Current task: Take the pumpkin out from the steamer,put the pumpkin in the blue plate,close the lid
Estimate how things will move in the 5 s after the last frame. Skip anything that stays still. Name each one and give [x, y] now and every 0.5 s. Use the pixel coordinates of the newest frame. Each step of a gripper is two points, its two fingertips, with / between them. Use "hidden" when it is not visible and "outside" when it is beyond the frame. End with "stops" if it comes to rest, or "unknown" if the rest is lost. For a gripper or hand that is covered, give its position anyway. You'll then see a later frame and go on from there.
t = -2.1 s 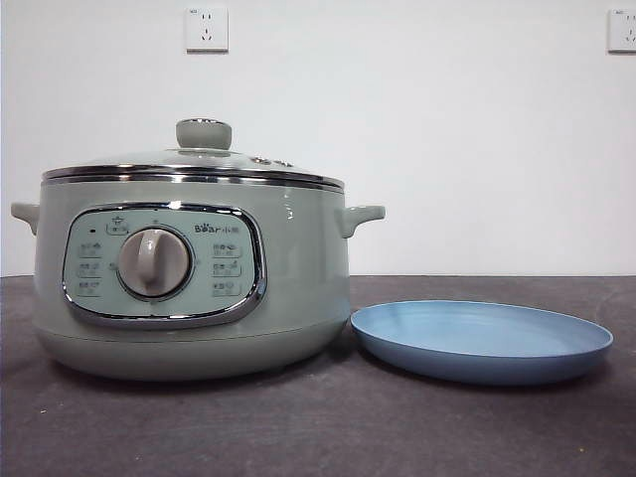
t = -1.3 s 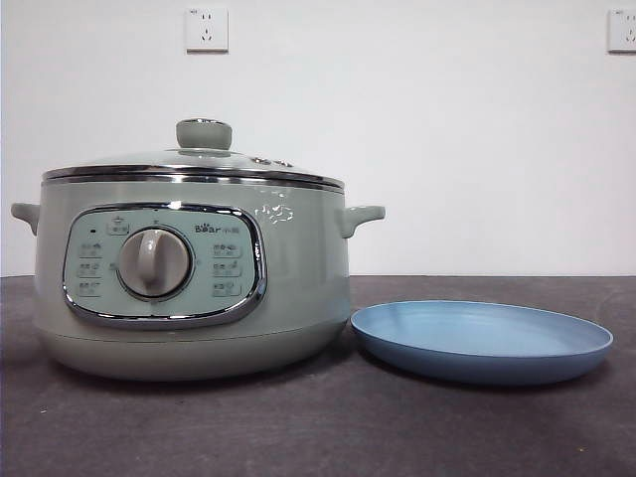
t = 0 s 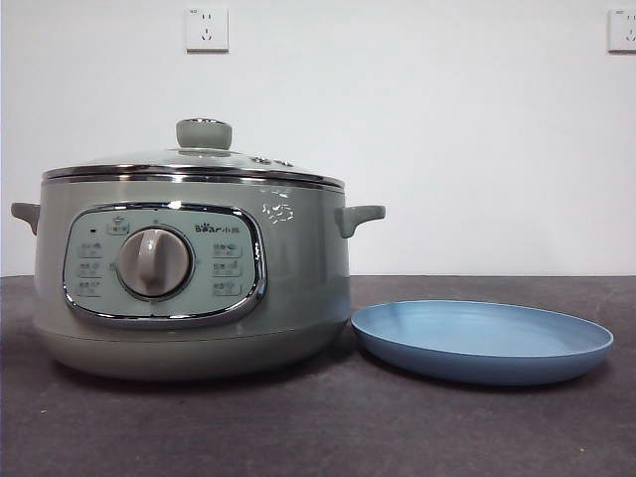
glass steamer lid with knob: [193, 162] [193, 162] [193, 162] [193, 162] [193, 162] [191, 160] [163, 55] hidden hidden hidden hidden
left gripper: outside [92, 36]/[134, 2] [159, 100]/[211, 75] [184, 130]/[237, 113] [183, 146]/[238, 135] [184, 143]/[229, 136] [159, 32]/[206, 24] outside outside outside outside
right gripper: outside outside [585, 0]/[617, 3] [580, 0]/[612, 9] [579, 0]/[611, 8] [578, 0]/[610, 7] outside [332, 22]/[402, 73] [202, 126]/[291, 156] [172, 245]/[256, 249] [239, 152]/[321, 152]

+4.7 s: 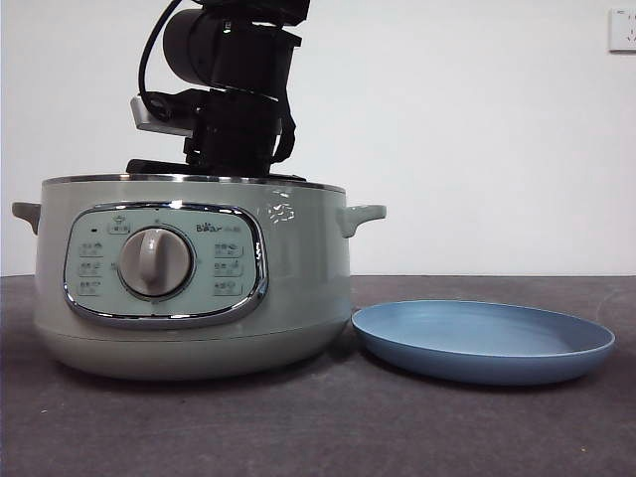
glass steamer lid with knob: hidden hidden hidden hidden hidden hidden [147, 58] [168, 117] [188, 158] [192, 163] [192, 163]
small orange pumpkin: hidden [310, 83] [400, 143] [485, 206] [482, 310] [496, 316] stops
left gripper: outside outside outside outside outside outside [137, 30]/[187, 22] [159, 94]/[209, 87] [180, 140]/[228, 134] [180, 147]/[232, 140] [172, 128]/[228, 115]
right gripper: [174, 278]/[253, 278] [267, 101]/[351, 101] [354, 163]/[442, 158] [435, 227]/[527, 218] [433, 335]/[522, 315] [441, 322]/[539, 309] [460, 116]/[555, 132] outside outside outside outside

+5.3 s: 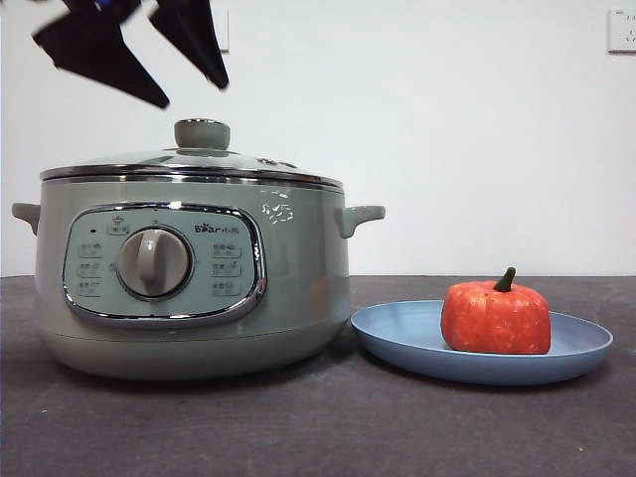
left gripper: [166, 104]/[224, 86] outside [0, 45]/[50, 27] [0, 77]/[38, 60] [0, 82]/[30, 66] outside outside outside outside outside outside
right gripper: outside outside [522, 0]/[569, 0] [518, 0]/[564, 10] [517, 0]/[562, 12] [517, 0]/[563, 12] [518, 0]/[563, 14] [518, 0]/[563, 14] [518, 0]/[563, 14] [518, 0]/[563, 14] outside

